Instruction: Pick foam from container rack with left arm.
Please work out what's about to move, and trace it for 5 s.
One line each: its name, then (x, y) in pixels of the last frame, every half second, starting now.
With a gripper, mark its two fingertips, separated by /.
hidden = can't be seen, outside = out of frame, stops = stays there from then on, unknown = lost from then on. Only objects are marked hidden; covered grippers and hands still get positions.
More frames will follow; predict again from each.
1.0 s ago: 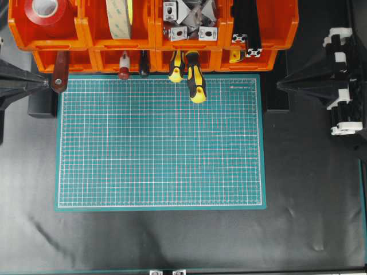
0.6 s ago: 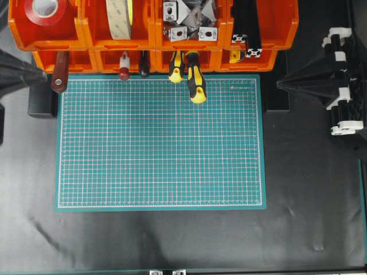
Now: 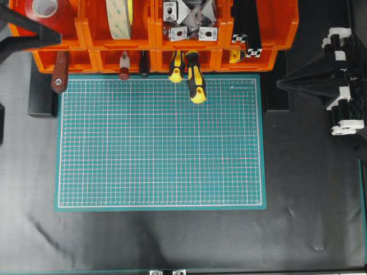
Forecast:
foam tape roll: (119, 11) (119, 11) (119, 11) (119, 11) (119, 11) (119, 11) (128, 13) (136, 33) (138, 116) (128, 131) (127, 147)
robot's left gripper: (67, 39)/(68, 40) (70, 24)/(77, 23) (78, 15)/(101, 8) (97, 4)/outside (115, 12)/(148, 5) (123, 14)/(155, 7) (139, 4)/(153, 0) (146, 39)/(156, 44) (136, 141)/(132, 163) (131, 168)/(126, 185) (117, 159)/(112, 174)
robot's right gripper: (300, 85)/(300, 78) (300, 85)/(300, 78) (302, 84)/(302, 77) (309, 87)/(308, 79) (312, 87)/(311, 79) (312, 87)/(311, 79) (314, 87)/(313, 80) (316, 90)/(314, 83) (316, 90)/(315, 82) (317, 90)/(316, 82) (320, 87)/(319, 79)

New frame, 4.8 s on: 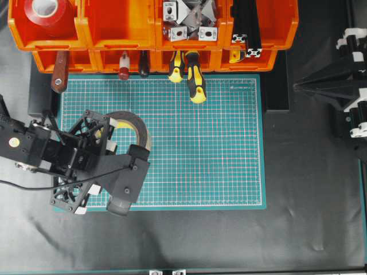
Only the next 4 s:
foam tape roll: (122, 139) (135, 158) (148, 178) (158, 188) (162, 191) stops
robot's left gripper: (116, 162)/(110, 177) (129, 159)/(123, 174) (141, 138)/(130, 175) (128, 133)/(119, 176) (92, 125)/(84, 172) (31, 91)/(15, 139) (17, 64)/(6, 110) (19, 67)/(9, 113) (23, 81)/(11, 125)

